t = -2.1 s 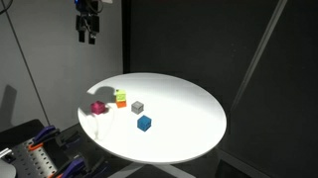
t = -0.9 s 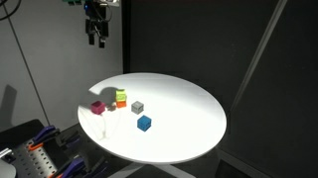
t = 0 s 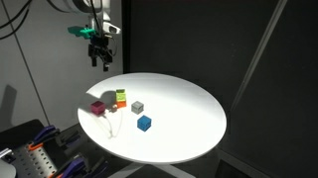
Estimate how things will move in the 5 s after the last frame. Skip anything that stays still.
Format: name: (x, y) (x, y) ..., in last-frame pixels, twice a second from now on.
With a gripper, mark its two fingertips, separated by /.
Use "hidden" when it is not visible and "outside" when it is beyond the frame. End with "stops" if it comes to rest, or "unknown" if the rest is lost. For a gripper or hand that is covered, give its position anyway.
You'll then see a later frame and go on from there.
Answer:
gripper: (105, 71)/(95, 67) (106, 80)/(96, 75) (106, 82)/(96, 78) (106, 83)/(96, 78) (106, 88)/(96, 83) (107, 93)/(97, 88) (104, 99)/(94, 94) (104, 102)/(94, 97) (104, 105)/(93, 100) (104, 108)/(94, 102) (103, 109)/(93, 104)

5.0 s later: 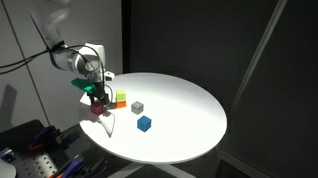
magenta cube: (98, 108) (100, 109) (102, 107) (102, 98) (104, 93) (111, 91) (117, 90) (123, 91) (130, 92) (134, 95) (136, 98)
gripper: (103, 109)/(93, 104) (102, 110)/(96, 107) (103, 106)/(97, 103) (103, 98)/(97, 96) (105, 92)/(99, 89) (112, 88)/(107, 85) (119, 89)/(114, 86) (124, 91)/(118, 89) (132, 93)/(126, 91) (137, 94)/(130, 92) (138, 98)/(131, 95)

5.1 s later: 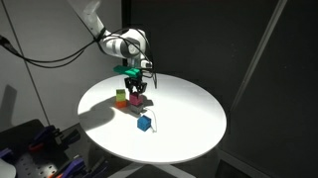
gripper: (138, 99)/(132, 96) (138, 100)/(132, 97) (139, 99)/(133, 97) (140, 100)/(133, 97) (142, 100)/(131, 95) (142, 98)/(131, 94) (141, 93)/(131, 88) (143, 92)/(135, 86) (145, 97)/(138, 90) (145, 104)/(137, 97) (146, 106)/(137, 99)

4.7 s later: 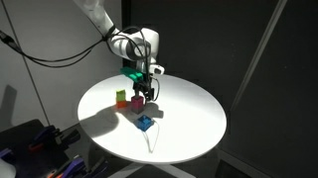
gripper: (146, 106)/(137, 99) (146, 106)/(137, 99) (147, 106)/(138, 99) (150, 105)/(141, 98) (156, 107)/(146, 100) (157, 112)/(148, 104) (157, 114)/(147, 107) (155, 117)/(145, 110) (152, 120)/(142, 112) (151, 121)/(141, 114) (151, 123)/(141, 116)

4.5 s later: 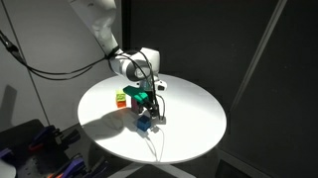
blue cube: (144, 123) (144, 123) (144, 123) (145, 124) (147, 122) (149, 117) (150, 113) (149, 111) (147, 110) (145, 109) (145, 108)
gripper: (151, 121)/(141, 114) (151, 123)/(141, 115) (150, 127)/(140, 119) (147, 129)/(141, 124) (148, 129)/(141, 123) (148, 123)/(142, 118) (151, 117)/(145, 112) (151, 114)/(145, 109) (149, 114)/(143, 109) (147, 112)/(142, 108) (147, 111)/(141, 107)

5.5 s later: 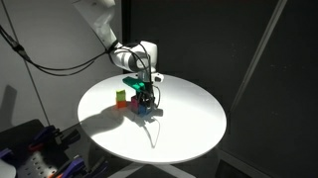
blue cube: (145, 108) (145, 109) (145, 109) (145, 108) (146, 105) (147, 101) (145, 97) (142, 95) (140, 94) (137, 92) (137, 92)
gripper: (147, 112)/(141, 108) (147, 113)/(141, 108) (147, 113)/(141, 108) (147, 112)/(141, 108) (148, 108)/(143, 104) (149, 104)/(143, 100) (146, 101)/(140, 97) (143, 99)/(137, 95) (140, 98)/(134, 94) (138, 95)/(132, 91) (138, 94)/(132, 91)

